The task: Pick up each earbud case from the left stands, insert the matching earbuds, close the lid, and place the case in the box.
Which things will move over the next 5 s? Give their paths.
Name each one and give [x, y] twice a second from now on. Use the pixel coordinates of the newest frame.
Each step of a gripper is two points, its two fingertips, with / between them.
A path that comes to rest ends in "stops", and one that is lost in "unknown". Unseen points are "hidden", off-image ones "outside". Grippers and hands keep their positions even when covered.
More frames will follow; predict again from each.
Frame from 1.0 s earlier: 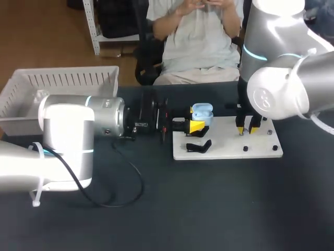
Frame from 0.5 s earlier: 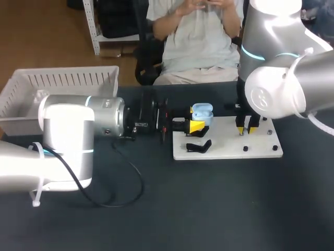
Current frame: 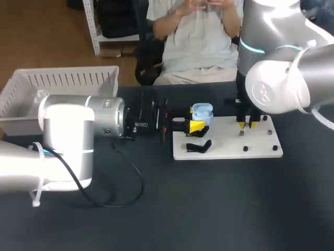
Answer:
light blue earbud: [247, 126] [247, 113] [237, 106] [220, 103] [202, 100] [198, 100] [199, 104] [199, 107] stops
robot's right gripper: [245, 127]/[251, 127] [249, 115]/[255, 114] [226, 99]/[232, 96] [201, 101]/[207, 98] [197, 102]/[203, 100] [196, 103]/[202, 99] [197, 107]/[202, 104] [197, 110]/[203, 107] stops

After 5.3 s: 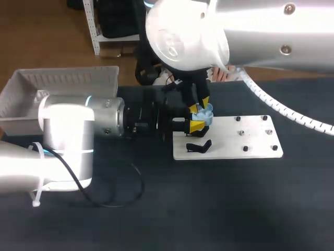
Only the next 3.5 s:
robot's right gripper: [198, 111]/[203, 108] [198, 111]/[203, 108] [198, 112]/[203, 109] [198, 114]/[204, 110] [193, 116]/[207, 107] [197, 97]/[229, 86] [208, 101]/[241, 95] [209, 111]/[242, 104]

